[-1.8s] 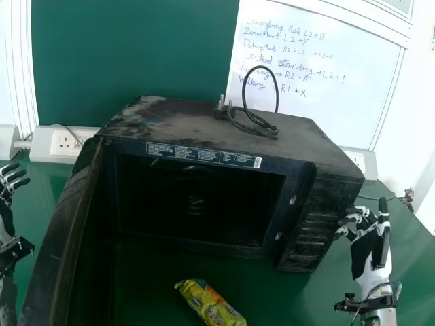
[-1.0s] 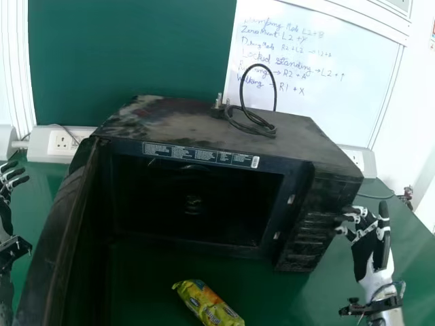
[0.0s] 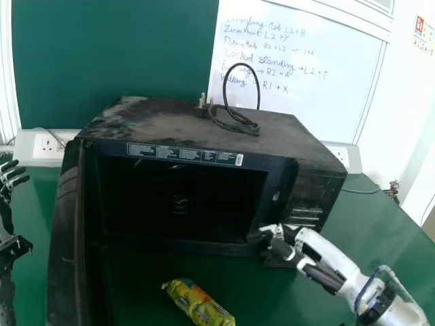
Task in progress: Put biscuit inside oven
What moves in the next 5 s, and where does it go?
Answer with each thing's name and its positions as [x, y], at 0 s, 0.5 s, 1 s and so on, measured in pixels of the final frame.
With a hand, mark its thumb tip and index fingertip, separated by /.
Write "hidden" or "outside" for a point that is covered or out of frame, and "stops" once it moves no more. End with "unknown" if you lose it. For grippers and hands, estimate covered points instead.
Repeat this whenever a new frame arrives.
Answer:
left robot hand: [0, 163]/[18, 162] [0, 163]/[18, 162] [0, 163]/[19, 162] [0, 161]/[21, 161] [0, 160]/[22, 161] [0, 160]/[23, 160] [0, 158]/[24, 159] [0, 157]/[25, 157] stops
right robot hand: [271, 242]/[247, 237] [249, 260]/[250, 235] [228, 276]/[249, 235] [206, 285]/[231, 240] [191, 293]/[216, 248] [184, 298]/[213, 256] [180, 305]/[213, 264] [182, 315]/[213, 273] [184, 324]/[213, 283] [184, 324]/[212, 290] [186, 312]/[210, 287]

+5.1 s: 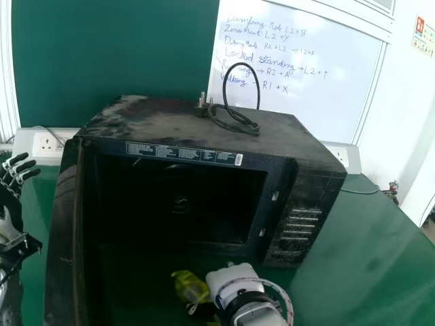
yellow biscuit packet: [201, 299] [201, 297] [203, 298] [209, 295] [212, 293] [211, 292] [213, 290] [215, 289] [214, 283] [217, 251] [210, 225]
right robot hand: [186, 308]/[209, 285] [179, 305]/[203, 280] [183, 310]/[206, 284] [195, 309]/[217, 283] [200, 308]/[223, 280] [198, 304]/[222, 277] [194, 291]/[219, 273] [193, 283]/[218, 270] [194, 274]/[220, 263] [198, 239]/[226, 226] [192, 214]/[220, 201]

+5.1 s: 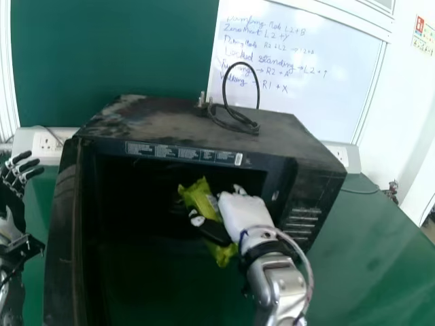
yellow biscuit packet: [208, 221] [191, 214] [183, 204] [180, 187] [179, 183] [171, 200] [169, 204] [168, 205] [167, 206] stops
right robot hand: [190, 210]/[218, 197] [175, 205]/[200, 191] [167, 195]/[192, 182] [165, 180]/[188, 168] [164, 176]/[186, 164] [161, 166]/[188, 155] [163, 178]/[193, 158] [163, 193]/[197, 166] [162, 209]/[199, 174] [178, 236]/[211, 193] [224, 244]/[235, 202]

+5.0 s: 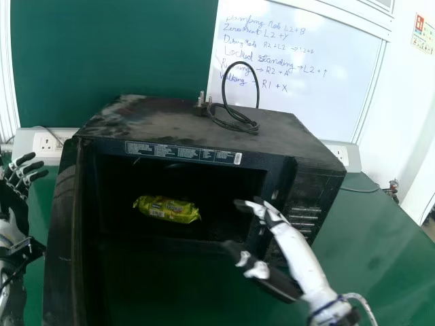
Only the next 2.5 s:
yellow biscuit packet: [167, 209] [170, 210] [173, 210] [186, 212] hidden hidden
black microwave door: [66, 247] [85, 248] [104, 250] [177, 243] [191, 215] [194, 210]
left robot hand: [0, 146]/[35, 154] [15, 146]/[49, 168] [29, 147]/[64, 183] [56, 159]/[95, 203] [68, 163]/[117, 204] [60, 164]/[115, 194]
right robot hand: [224, 244]/[235, 202] [290, 223]/[283, 203] [356, 201]/[331, 204] [374, 195]/[351, 212] [377, 199]/[353, 228] [375, 201]/[351, 232]

